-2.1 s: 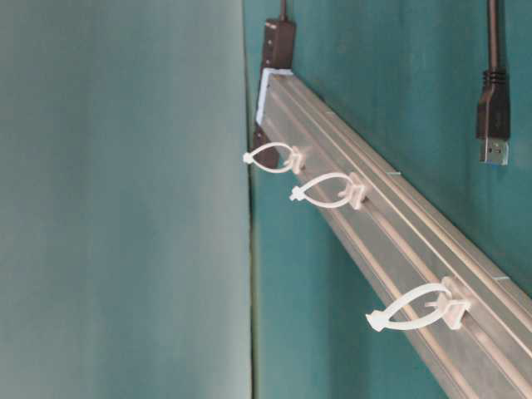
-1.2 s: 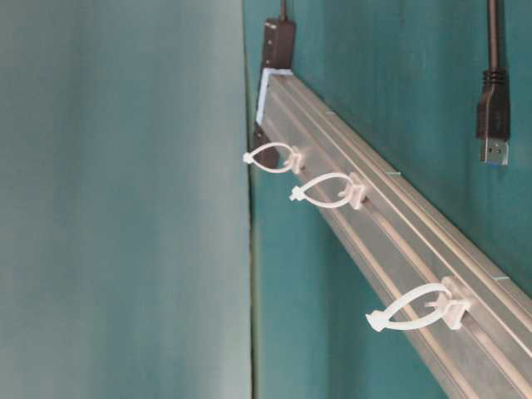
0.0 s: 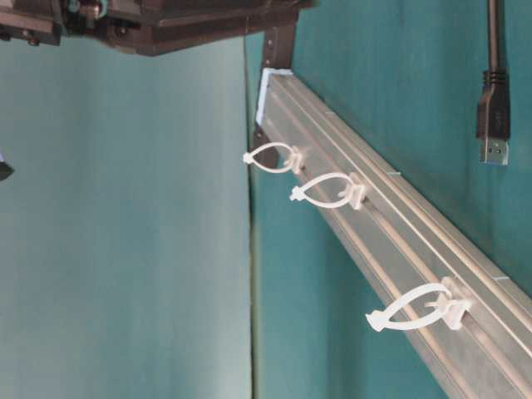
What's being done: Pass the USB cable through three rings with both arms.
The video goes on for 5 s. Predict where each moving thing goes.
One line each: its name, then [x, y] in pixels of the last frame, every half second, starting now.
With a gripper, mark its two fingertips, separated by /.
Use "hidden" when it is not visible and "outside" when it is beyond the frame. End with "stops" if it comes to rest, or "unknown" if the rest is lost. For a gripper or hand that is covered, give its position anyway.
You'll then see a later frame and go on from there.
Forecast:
black USB cable: [494, 104] [494, 104] [494, 104] [494, 104] [494, 104] [494, 104] [496, 104] [500, 104] [482, 102] [399, 98] [266, 92]
right gripper: [318, 2]/[298, 12] [399, 25]/[349, 46] [484, 15]/[410, 40] [518, 7]/[437, 37] [530, 8]/[455, 38] [530, 8]/[466, 37] [529, 15]/[480, 38] [521, 30]/[507, 37] [501, 33]/[490, 38] [417, 33]/[408, 41] [285, 36]/[278, 46]

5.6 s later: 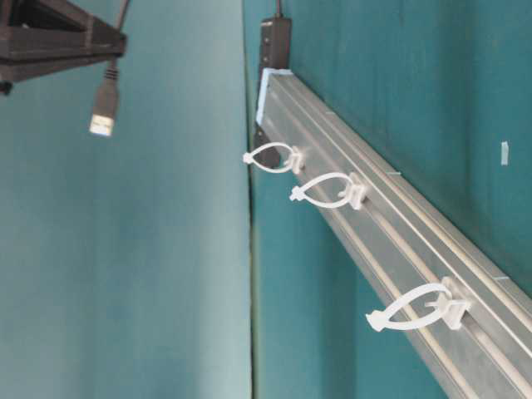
black USB cable: [108, 86] [125, 69] [160, 63] [211, 76] [236, 90] [248, 106] [254, 120] [260, 127] [264, 132] [269, 144] [271, 151]
right gripper: [126, 40]/[123, 52] [137, 32]/[134, 42] [168, 34]/[164, 43] [215, 50]/[212, 60] [239, 68]/[236, 77] [250, 87]/[247, 96] [256, 101]/[252, 110] [263, 110]/[259, 118] [269, 117]/[264, 126] [273, 129]/[268, 137] [275, 135]/[270, 143]

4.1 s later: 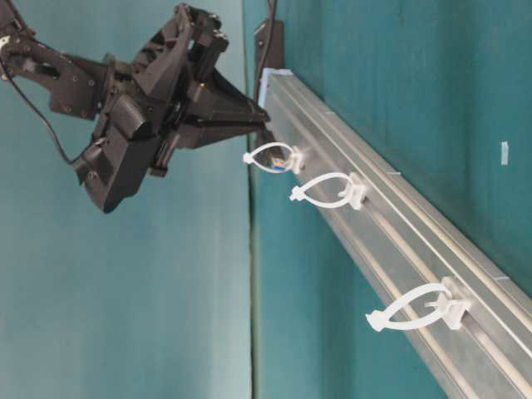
black USB cable: [265, 133] [270, 147] [272, 151] [273, 154] [274, 155] [274, 155] [274, 156] [276, 157] [278, 159] [281, 160] [285, 165]
right gripper: [270, 119]/[265, 127] [274, 132]/[269, 140] [276, 135]/[271, 144] [278, 137]/[273, 146] [278, 138]/[274, 146] [279, 138]/[274, 146] [279, 138]/[274, 146] [283, 138]/[277, 147] [285, 137]/[270, 152] [276, 133]/[246, 157] [264, 126]/[229, 154]
left gripper: outside outside [137, 296]/[150, 309] [216, 235]/[219, 250] [270, 178]/[265, 197] [294, 160]/[282, 179] [300, 155]/[287, 173] [299, 163]/[289, 173] [298, 169]/[290, 175] [304, 171]/[296, 177] [310, 183]/[302, 189]

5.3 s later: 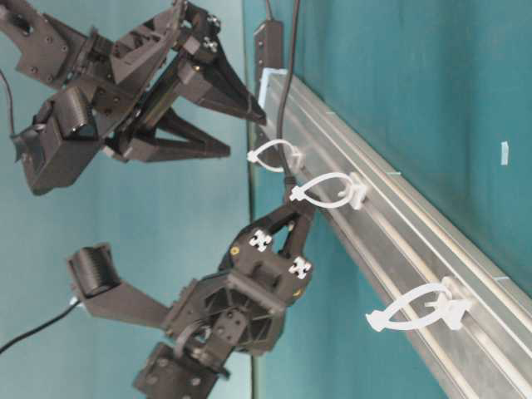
black USB cable: [287, 170] [255, 172] [254, 175] [254, 175] [254, 176] [255, 183] [270, 172] [285, 161] [296, 151] [298, 144] [302, 149]
right gripper: [266, 122]/[230, 152] [272, 143]/[234, 171] [267, 170]/[233, 189] [270, 178]/[253, 186] [272, 179]/[264, 185] [273, 182]/[265, 189] [284, 170]/[277, 179] [296, 157]/[288, 168] [304, 146]/[297, 158] [308, 136]/[299, 149] [312, 142]/[303, 155]
left gripper: [311, 200]/[303, 204] [266, 213]/[259, 217] [269, 215]/[261, 219] [269, 215]/[261, 219] [270, 217]/[263, 221] [288, 249]/[268, 260] outside outside outside outside outside

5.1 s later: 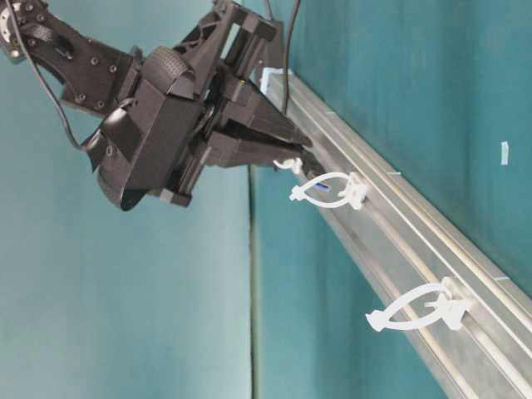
black USB cable: [303, 150] [309, 160] [309, 177] [317, 183] [318, 187] [318, 186] [319, 185] [320, 185] [320, 185] [327, 186] [327, 184]
right gripper: [313, 144]/[303, 156] [319, 155]/[310, 166] [322, 170]/[313, 181] [331, 173]/[322, 183] [332, 173]/[323, 184] [332, 172]/[323, 183] [334, 171]/[324, 182] [334, 171]/[324, 182] [334, 171]/[324, 182] [337, 168]/[328, 180] [338, 158]/[316, 185]
left gripper: outside outside outside outside [211, 359]/[235, 366] [237, 299]/[256, 317] [290, 233]/[300, 264] [349, 193]/[349, 231] [345, 189]/[340, 212] [360, 208]/[351, 216] [360, 205]/[351, 213]

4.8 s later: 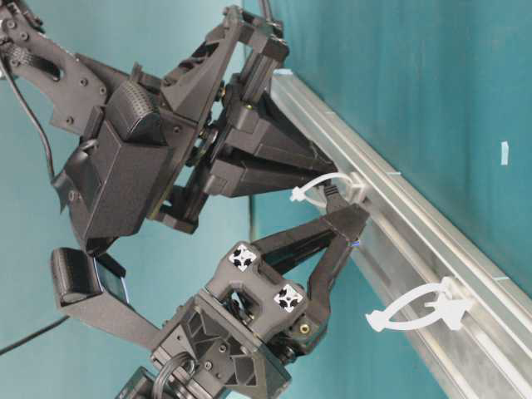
black USB cable: [328, 187] [324, 180] [327, 183] [310, 200] [313, 211] [314, 216] [314, 216] [316, 218] [317, 220] [333, 224] [361, 222]
right gripper: [338, 168]/[328, 180] [339, 144]/[298, 194] [348, 157]/[299, 211] [347, 141]/[297, 201] [334, 174]/[279, 232] [352, 203]/[297, 255] [344, 221]/[308, 251] [340, 223]/[318, 242] [337, 225]/[327, 234] [348, 218]/[339, 228] [374, 215]/[364, 225]
left gripper: [362, 209]/[353, 217] [356, 199]/[347, 207] [362, 205]/[352, 214] [345, 243]/[337, 251] [354, 267]/[345, 275] [352, 277]/[343, 284] [350, 276]/[341, 285] [338, 269]/[329, 291] [326, 263]/[318, 298] [210, 356]/[241, 362] outside

